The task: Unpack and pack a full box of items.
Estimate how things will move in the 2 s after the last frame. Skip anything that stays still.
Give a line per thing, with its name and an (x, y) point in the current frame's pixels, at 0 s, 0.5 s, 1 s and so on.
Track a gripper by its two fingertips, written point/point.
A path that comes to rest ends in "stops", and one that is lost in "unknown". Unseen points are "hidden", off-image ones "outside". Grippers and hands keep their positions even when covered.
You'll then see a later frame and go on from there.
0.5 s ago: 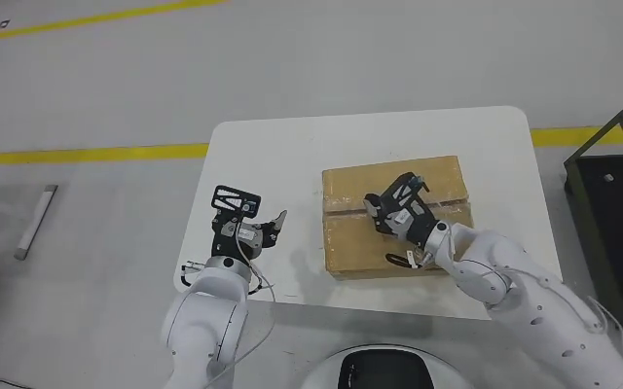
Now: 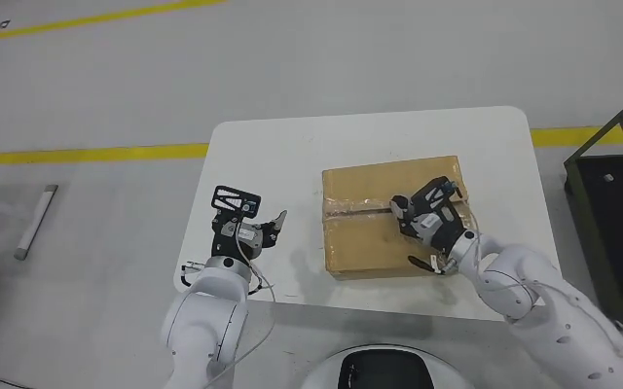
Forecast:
robot's left gripper: (221, 196)/(288, 216) (221, 196)/(288, 216) (228, 196)/(295, 215) (250, 191)/(319, 217) (251, 193)/(321, 219)
robot's right gripper: (388, 203)/(389, 202) (428, 195)/(428, 195) (451, 195)/(451, 195) (540, 185)/(541, 185) (545, 207)/(587, 197)

